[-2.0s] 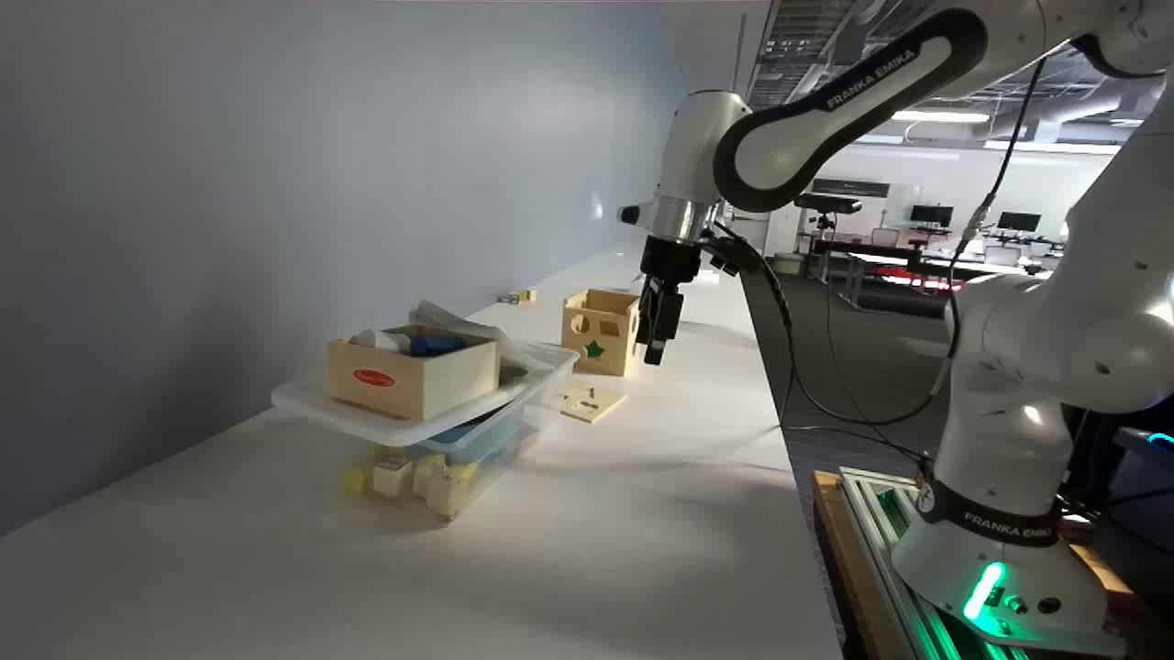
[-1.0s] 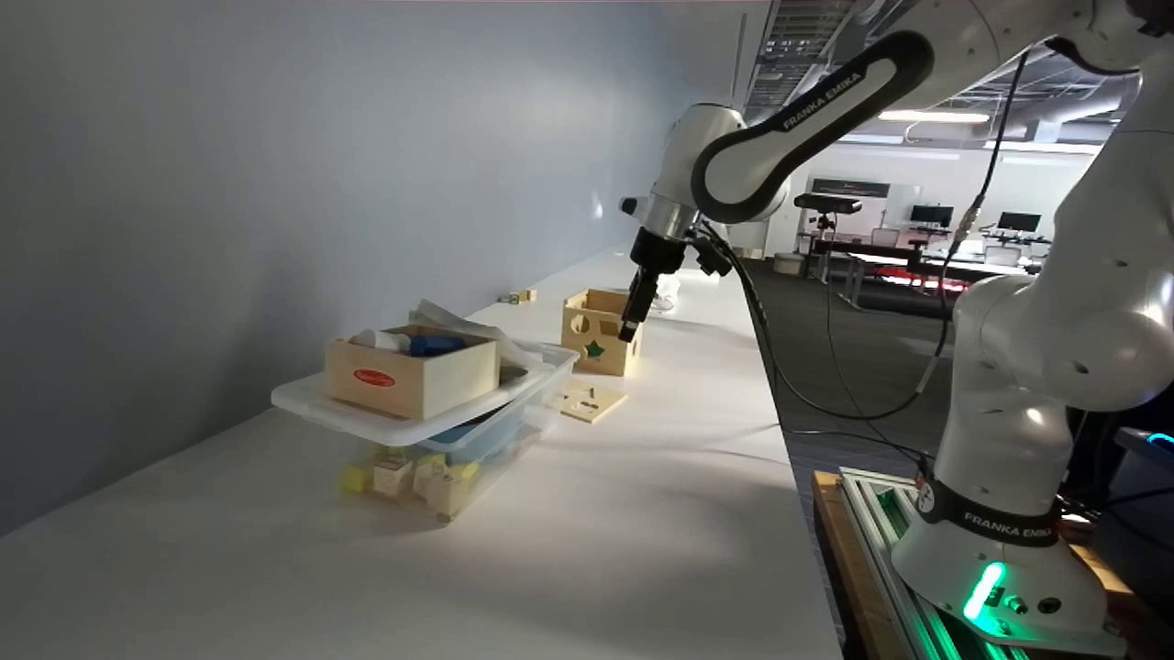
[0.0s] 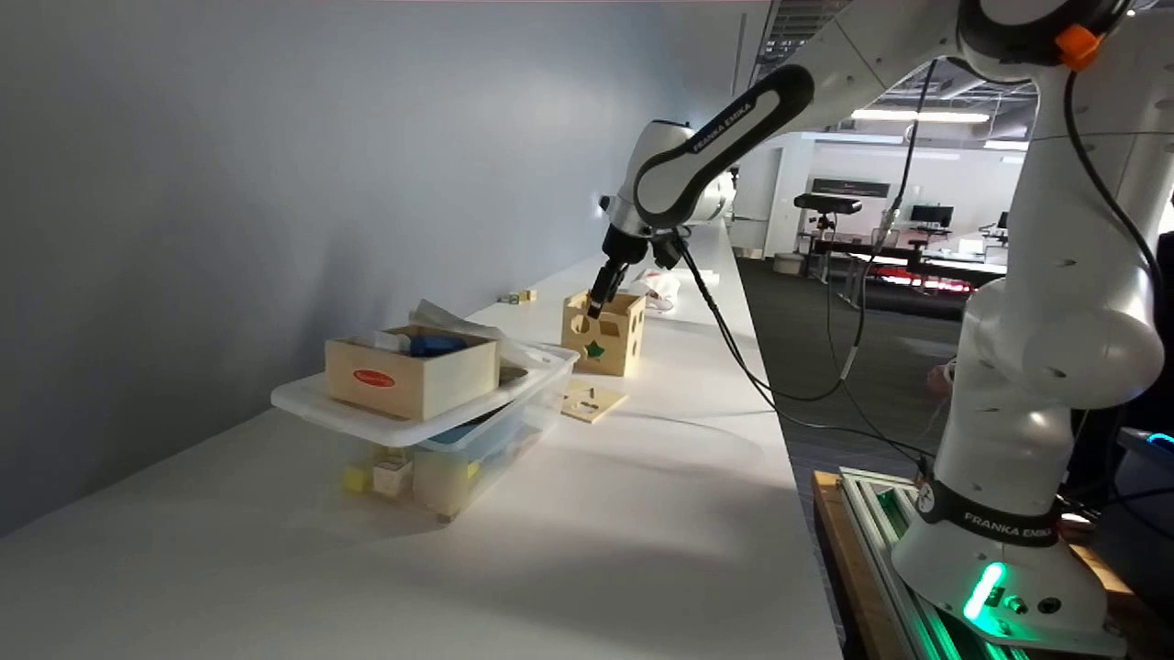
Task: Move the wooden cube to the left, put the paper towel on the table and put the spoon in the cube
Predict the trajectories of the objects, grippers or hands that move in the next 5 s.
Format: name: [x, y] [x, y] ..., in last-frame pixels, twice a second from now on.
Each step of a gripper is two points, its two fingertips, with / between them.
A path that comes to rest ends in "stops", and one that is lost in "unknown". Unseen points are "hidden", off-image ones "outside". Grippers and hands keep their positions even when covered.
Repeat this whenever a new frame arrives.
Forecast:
wooden shape-sorter cube: [602, 332] [602, 332] [602, 330] [602, 324] [566, 298] [549, 306] [552, 331] [556, 348] stops
gripper: [606, 300]/[593, 316] [597, 312]/[584, 324] [593, 320]/[587, 324] [592, 314]/[589, 316] [555, 276]/[551, 277] [524, 279]/[520, 279] [530, 313]/[526, 313] [533, 323]/[529, 324] [545, 312]/[523, 316] [567, 280]/[546, 292] [557, 262]/[547, 283]

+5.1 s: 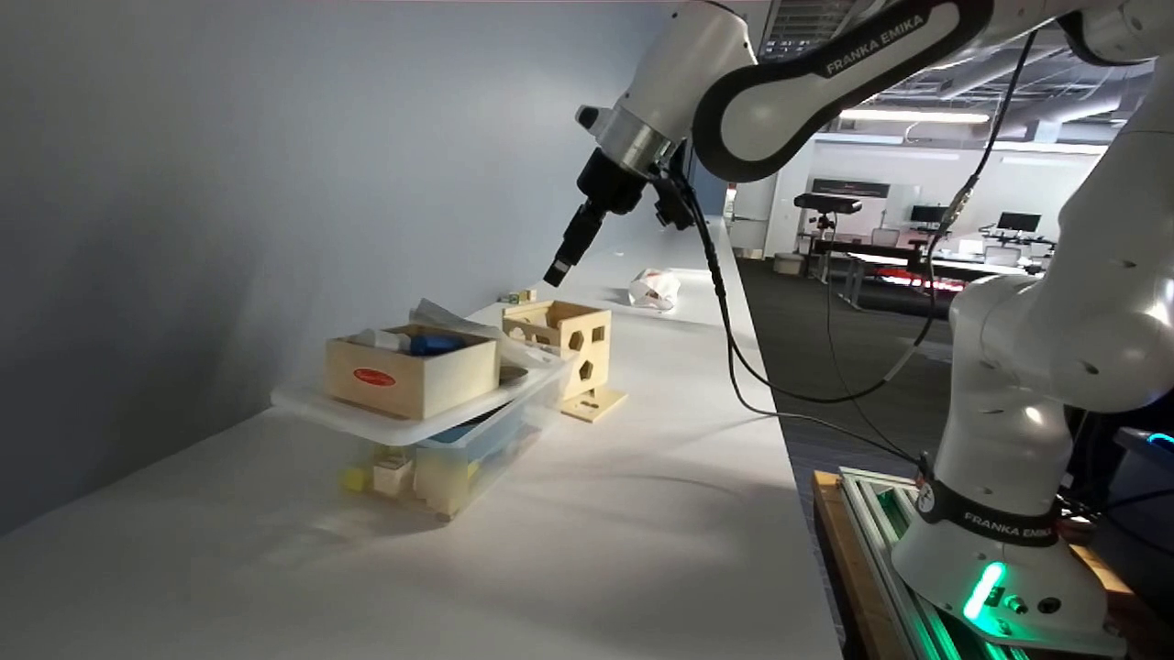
white paper towel: [475, 341] [475, 341] [475, 341] [475, 341] [473, 336] [471, 331] [468, 320] [461, 300] [438, 351] [464, 471] [515, 567]
gripper: [559, 261]/[549, 282] [540, 254]/[524, 274] [505, 255]/[485, 280] [470, 272]/[448, 304] [470, 303]/[451, 335] [459, 311]/[451, 324] [452, 303]/[452, 303] [454, 269]/[454, 269] [458, 260]/[458, 260] [496, 345]/[497, 346] [473, 373]/[508, 385]

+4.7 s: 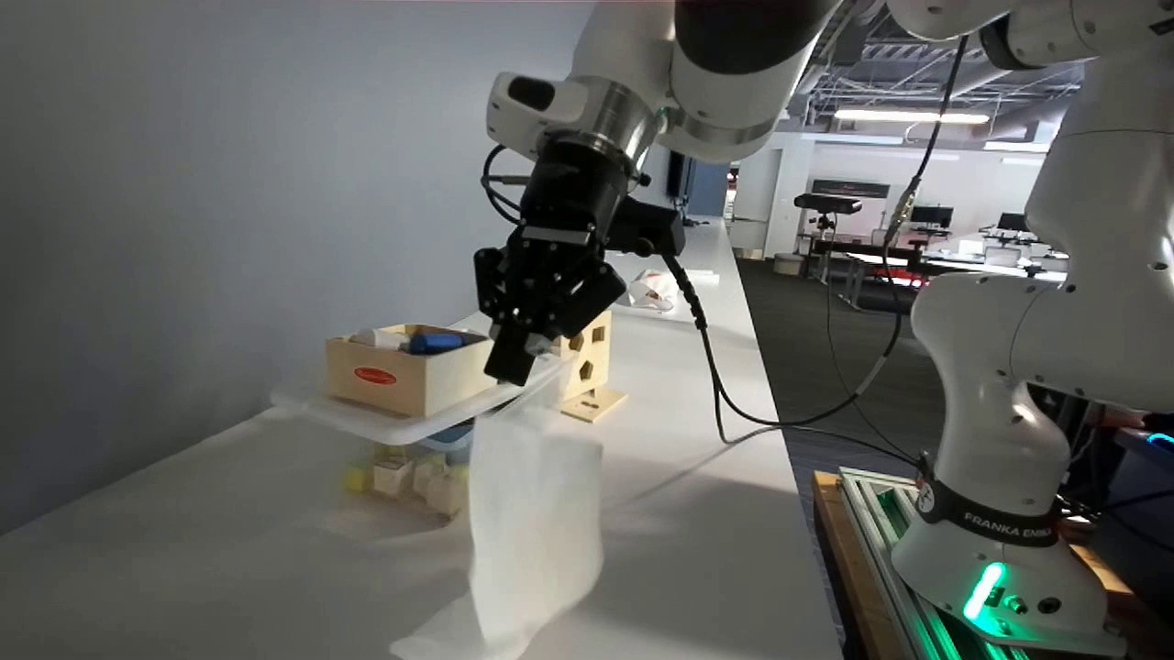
white paper towel: [521, 528] [511, 602] stops
gripper: [497, 375]/[510, 380] [450, 332]/[499, 352] [458, 250]/[483, 269] [495, 283]/[490, 291] [502, 294]/[491, 299] [516, 324]/[489, 323] [500, 329]/[465, 329] [484, 338]/[446, 342] [483, 345]/[445, 351] [487, 353]/[449, 360] [493, 350]/[455, 359]

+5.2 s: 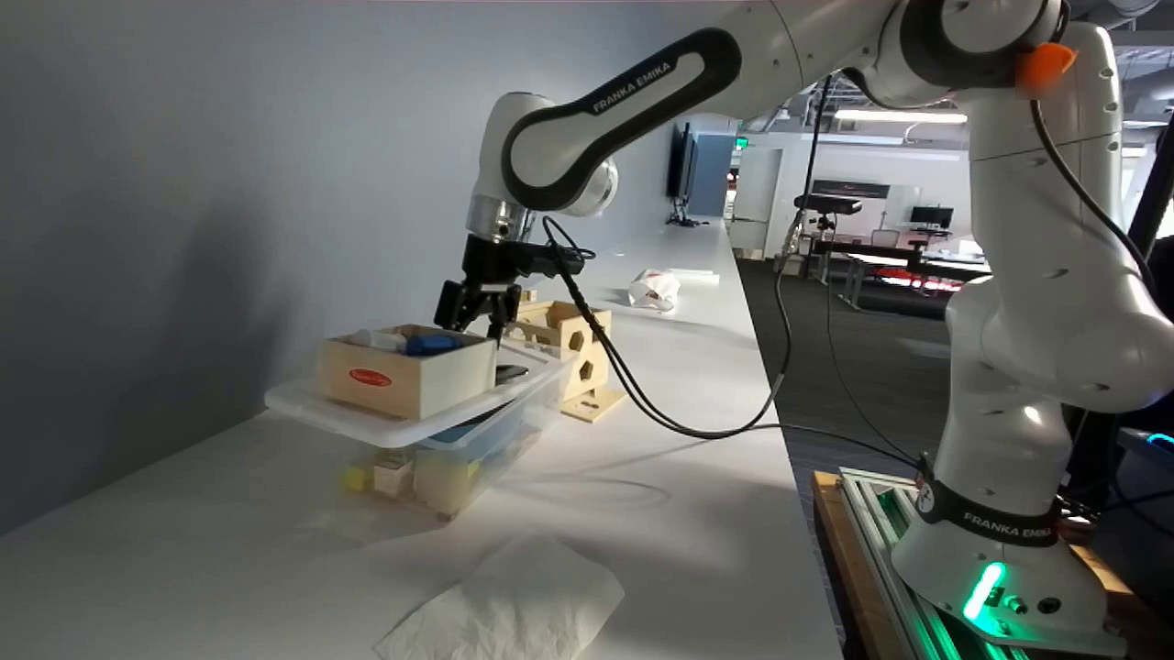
gripper: [490, 348]/[452, 357] [496, 336]/[461, 344] [482, 324]/[449, 332] [491, 338]/[458, 355] [500, 343]/[464, 359] [492, 340]/[455, 356] [498, 325]/[461, 338] [487, 329]/[450, 341] [487, 341]/[448, 353] [496, 349]/[460, 363] [499, 346]/[467, 362]

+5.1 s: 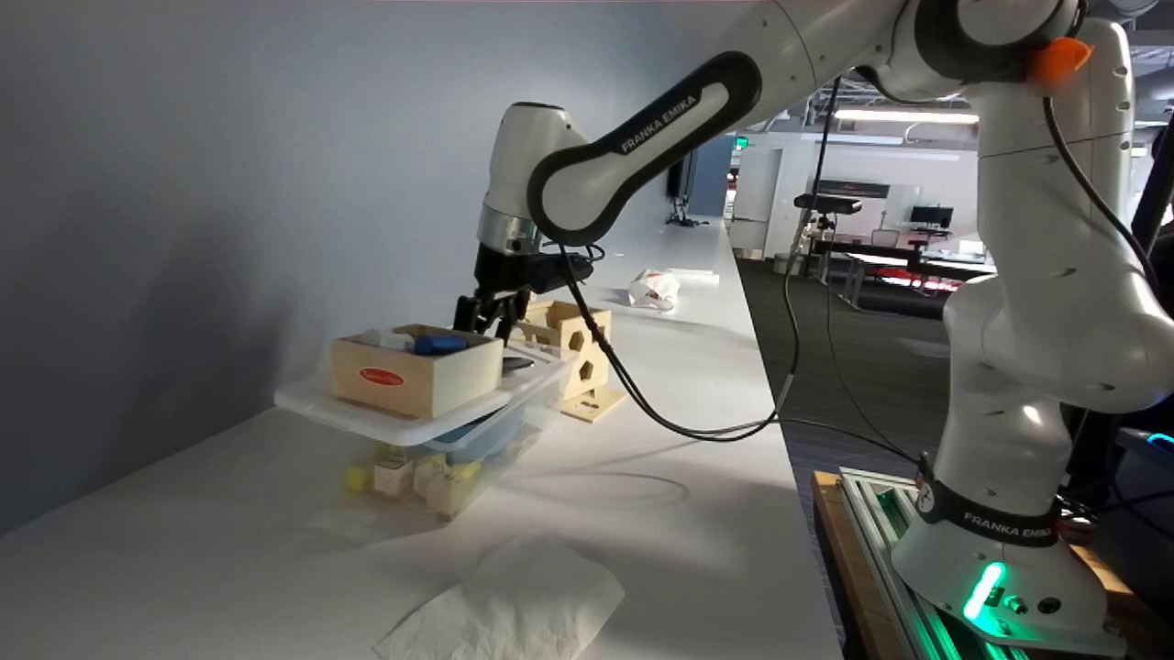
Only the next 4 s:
metal spoon: [479, 356] [482, 347] [473, 325] [497, 276] [540, 265] [552, 259] [552, 272] [552, 285] [552, 293]
gripper: [499, 345]/[468, 360] [488, 346]/[476, 351] [475, 330]/[470, 331] [494, 279]/[490, 279] [540, 266]/[536, 265] [546, 252]/[542, 252] [534, 266]/[529, 267] [551, 297]/[546, 298] [554, 309]/[546, 310]

